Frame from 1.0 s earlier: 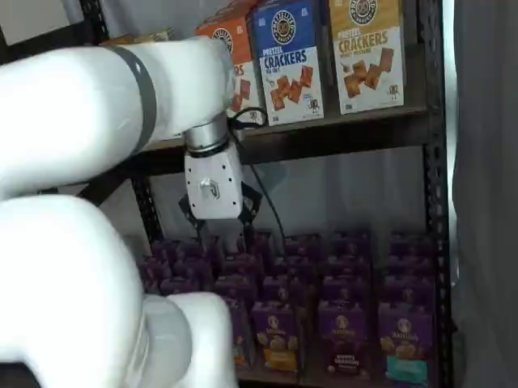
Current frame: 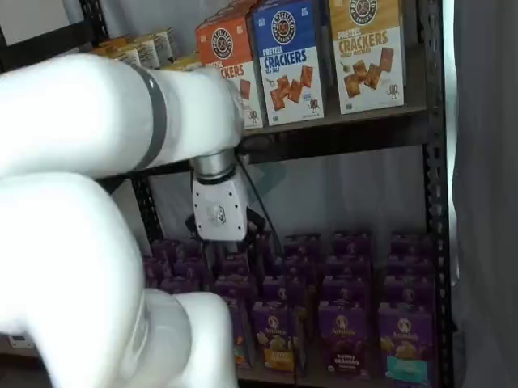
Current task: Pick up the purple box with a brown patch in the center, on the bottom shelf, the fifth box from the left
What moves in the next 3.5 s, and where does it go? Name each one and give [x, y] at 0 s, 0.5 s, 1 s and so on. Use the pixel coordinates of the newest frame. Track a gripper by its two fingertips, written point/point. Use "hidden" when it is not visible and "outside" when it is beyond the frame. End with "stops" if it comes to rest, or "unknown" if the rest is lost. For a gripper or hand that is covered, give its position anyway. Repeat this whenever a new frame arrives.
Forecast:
gripper: [213, 261]/[251, 263] [222, 278]/[259, 280] [239, 288]/[274, 289] [253, 299]/[287, 300] [269, 302]/[302, 303] [283, 298]/[315, 299] [295, 301]/[327, 302] [305, 297]/[336, 297]

